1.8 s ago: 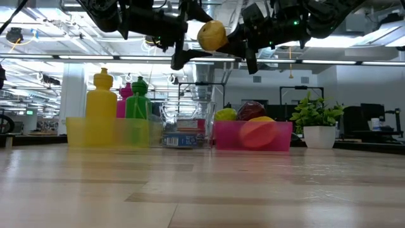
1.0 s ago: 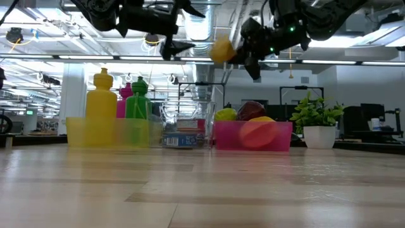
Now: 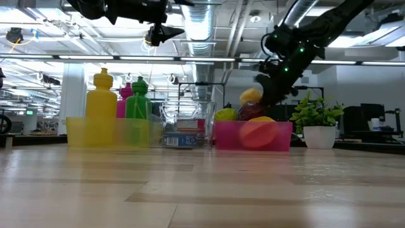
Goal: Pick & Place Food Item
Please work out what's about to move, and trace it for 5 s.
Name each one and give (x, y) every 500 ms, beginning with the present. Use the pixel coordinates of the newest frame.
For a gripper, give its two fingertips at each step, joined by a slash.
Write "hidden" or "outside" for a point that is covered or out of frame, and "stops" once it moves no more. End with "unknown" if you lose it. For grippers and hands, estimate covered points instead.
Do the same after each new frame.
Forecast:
yellow round fruit: (251, 99) (256, 105) (259, 113) hidden hidden hidden hidden hidden hidden hidden hidden
robot's left gripper: (185, 29)/(194, 4) (185, 31)/(195, 7) (185, 32)/(195, 7) (185, 32)/(195, 7) (185, 32)/(195, 7) (185, 31)/(195, 7) (189, 29)/(197, 2) (199, 15)/outside (201, 5)/outside outside outside
robot's right gripper: (258, 109)/(260, 109) (263, 114)/(265, 115) (258, 111)/(267, 117) (253, 94)/(260, 103) (248, 75)/(251, 77) (258, 76)/(259, 77) (255, 51)/(256, 51) (253, 46)/(253, 46) (251, 46)/(251, 46) (249, 43)/(249, 43) (244, 35)/(244, 35)

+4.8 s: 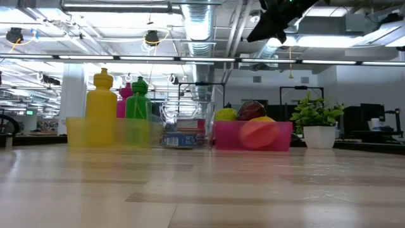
robot's left gripper: outside outside outside outside (129, 12)/outside (82, 30)/outside outside outside outside (115, 41)/outside (94, 45)/(58, 2)
robot's right gripper: (247, 41)/(247, 41) (241, 26)/(241, 27) (247, 16)/(247, 16) outside outside outside (269, 4)/(269, 5) (275, 12)/(275, 13) (273, 16)/(273, 16) (273, 19)/(273, 19) (273, 20)/(273, 20)

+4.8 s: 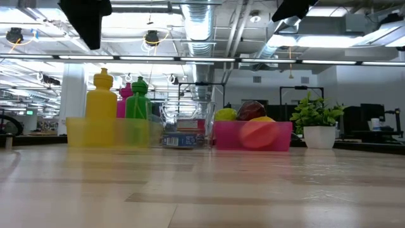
bright red round fruit: hidden hidden hidden hidden hidden hidden (0, 113) (13, 110) (136, 66) (178, 46) (193, 34)
robot's left gripper: (96, 50)/(72, 6) (83, 57)/(38, 21) (60, 82)/outside outside outside outside outside (5, 139)/outside (139, 94)/(143, 62) (209, 37)/(219, 8) (203, 32)/(214, 21)
robot's right gripper: (273, 20)/(273, 20) (273, 20)/(273, 20) (273, 20)/(273, 20) (272, 20)/(272, 20) (272, 20)/(272, 20) (272, 20)/(272, 20) (272, 22)/(272, 22) (272, 22)/(272, 22) (272, 22)/(272, 22) (274, 28)/(274, 28) (256, 19)/(256, 19)

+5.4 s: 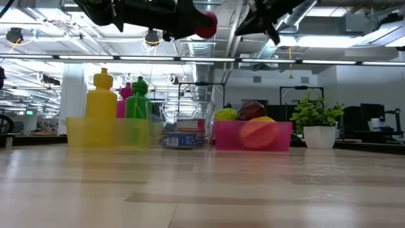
bright red round fruit: (204, 25) (203, 19) (203, 18) (203, 18) (204, 18) (205, 18) (206, 18) (209, 19) (211, 21) (223, 47) (232, 69)
robot's left gripper: (203, 31)/(212, 23) (204, 24)/(212, 15) (204, 24)/(212, 15) (204, 24)/(212, 15) (204, 26)/(212, 16) (204, 28)/(212, 19) (206, 25)/(213, 15) (206, 25)/(214, 15) (203, 24)/(212, 11) (198, 17)/(207, 3) (192, 22)/(204, 10)
robot's right gripper: (235, 34)/(236, 34) (237, 29)/(237, 29) (229, 24)/(229, 28) (226, 13)/(226, 33) (214, 6)/(213, 35) (212, 1)/(211, 31) (210, 2)/(209, 30) (209, 5)/(209, 26) (214, 10)/(214, 30) (229, 44)/(234, 60) (229, 62)/(237, 74)

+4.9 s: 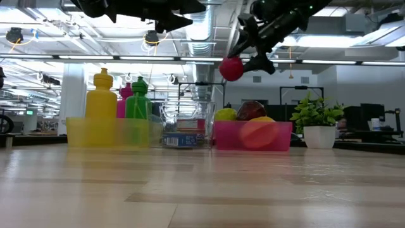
bright red round fruit: (232, 68) (232, 73) (229, 102) (231, 108) (236, 112) stops
robot's left gripper: (193, 21)/(205, 8) (189, 24)/(203, 14) (189, 24)/(203, 13) (189, 24)/(202, 13) (189, 24)/(202, 13) (192, 19)/(200, 10) (185, 4)/(186, 2) outside outside outside (126, 0)/outside
robot's right gripper: (228, 57)/(236, 71) (228, 65)/(237, 75) (222, 94)/(233, 99) (225, 97)/(237, 102) (220, 84)/(233, 90) (221, 56)/(225, 58) (219, 20)/(219, 20) (228, 8)/(228, 8) outside (289, 7)/(289, 7) (305, 7)/(305, 7)

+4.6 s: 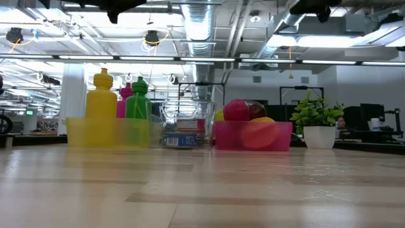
robot's left gripper: outside outside outside outside outside outside (114, 0)/outside outside stops
robot's right gripper: (290, 10)/(290, 11) (312, 3)/(311, 4) outside (322, 14)/(322, 14) (338, 17)/(338, 18) (337, 20)/(337, 21) (330, 27)/(330, 27) (325, 35)/(325, 36) (325, 36)/(325, 36) (320, 47)/(320, 47) (316, 69)/(316, 69)

